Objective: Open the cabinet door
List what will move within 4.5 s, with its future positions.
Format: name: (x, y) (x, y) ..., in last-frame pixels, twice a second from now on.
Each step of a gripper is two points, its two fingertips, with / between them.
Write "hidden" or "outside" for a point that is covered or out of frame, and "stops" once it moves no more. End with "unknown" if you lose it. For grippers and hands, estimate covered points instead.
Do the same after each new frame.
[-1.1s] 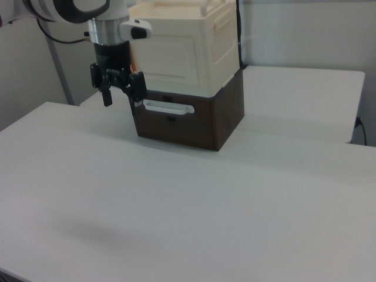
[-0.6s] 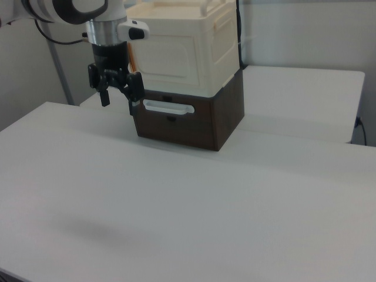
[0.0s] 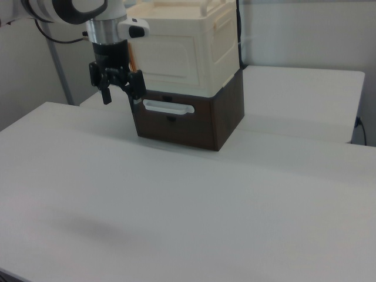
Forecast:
cream cabinet door with orange handle: (163, 58) (163, 58) (163, 58) (163, 58) (162, 59) (159, 60) (156, 62) (156, 67) (165, 75) (181, 79)
gripper: (135, 112)/(110, 104) (142, 104)/(117, 96) (141, 75)/(117, 71) (137, 59)/(116, 57) (142, 62)/(126, 60) (135, 57)/(130, 57) (125, 60)/(122, 60) (117, 77)/(112, 77) (116, 99)/(93, 99) (115, 112)/(87, 108)

